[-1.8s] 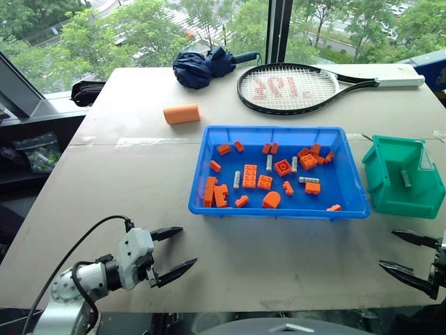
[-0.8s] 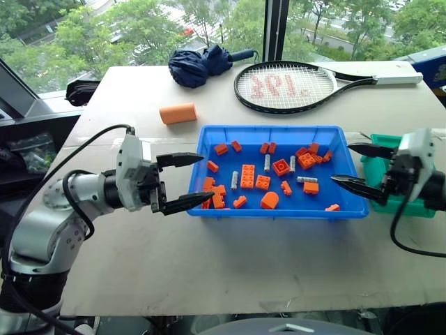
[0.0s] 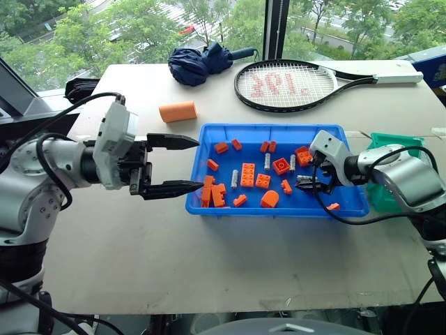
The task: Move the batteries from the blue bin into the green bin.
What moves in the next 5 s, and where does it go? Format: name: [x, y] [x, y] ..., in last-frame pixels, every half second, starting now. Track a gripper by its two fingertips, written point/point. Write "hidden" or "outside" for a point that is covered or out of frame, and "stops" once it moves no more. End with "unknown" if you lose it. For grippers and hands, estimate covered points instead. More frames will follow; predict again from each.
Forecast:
gray battery: [307, 179] [304, 177] [304, 172] [327, 153] hidden hidden hidden hidden hidden hidden hidden
gray battery: [293, 163] [291, 163] [291, 162] [291, 162] [291, 162] [291, 162] [289, 161] [289, 162] [293, 162] [330, 167] [367, 173]
small orange brick: [311, 186] [321, 192] [329, 196] [332, 197] [332, 197] [332, 197] [330, 196] [330, 196] [330, 196] [328, 195] [326, 194]
left gripper: [200, 144]/[204, 184] [197, 143]/[201, 184] [198, 143]/[202, 184] [207, 141]/[209, 183] [209, 140]/[213, 180] [211, 138]/[217, 177] [210, 137]/[217, 175] [208, 135]/[215, 173] [208, 135]/[215, 173] [207, 132]/[215, 168] [207, 129]/[216, 164]
right gripper: [309, 161]/[295, 185] [307, 173]/[300, 184] [309, 172]/[305, 178] [331, 154]/[325, 160] [325, 153]/[313, 163] [320, 152]/[300, 165] [303, 161]/[283, 174] [294, 160]/[278, 168] [298, 163]/[293, 167] [337, 143]/[322, 151] [377, 124]/[351, 136]

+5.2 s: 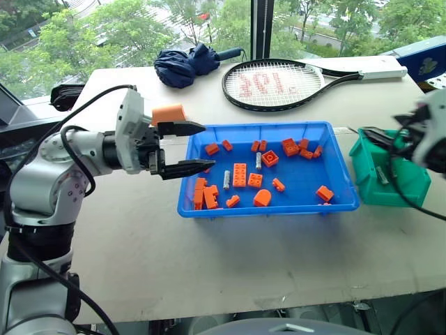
gray battery: [259, 161] [261, 161] [259, 161] [260, 160] [261, 157] [333, 150] [405, 169] [401, 188] hidden [397, 186] [397, 186]
left gripper: [206, 128]/[216, 162] [188, 131]/[198, 165] [185, 127]/[197, 161] [186, 128]/[198, 161] [187, 127]/[200, 161] [211, 127]/[218, 165] [227, 133]/[229, 173] [215, 135]/[220, 171] [174, 160]/[180, 195] [163, 162]/[175, 197] [169, 156]/[179, 191]
right gripper: [392, 117]/[362, 130] [268, 149]/[245, 163] [265, 161]/[242, 173] [268, 156]/[249, 164] [267, 157]/[259, 162] [338, 151]/[332, 157] [403, 156]/[390, 165] [384, 135]/[352, 156] [257, 140]/[245, 170] [229, 156]/[219, 184] [222, 169]/[216, 187]

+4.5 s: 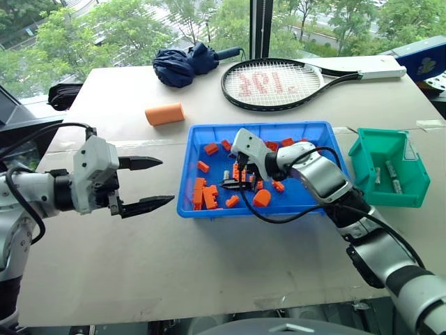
gray battery: [226, 179] [227, 179] [225, 178] [220, 177] [216, 175] [211, 173] [210, 172] [210, 172] [255, 147] [327, 146] [376, 168]
left gripper: [163, 162]/[175, 197] [169, 156]/[179, 191] [171, 156]/[180, 191] [170, 154]/[180, 188] [168, 154]/[178, 188] [165, 154]/[176, 188] [164, 153]/[175, 187] [156, 152]/[168, 185] [173, 136]/[184, 173] [203, 116]/[211, 156] [223, 105]/[230, 145]
right gripper: [229, 156]/[219, 184] [222, 169]/[216, 187] [226, 172]/[223, 185] [225, 174]/[223, 184] [223, 176]/[220, 184] [221, 177]/[218, 184] [213, 169]/[209, 180] [212, 170]/[210, 176] [258, 145]/[253, 151] [341, 138]/[327, 146] [409, 147]/[380, 159]

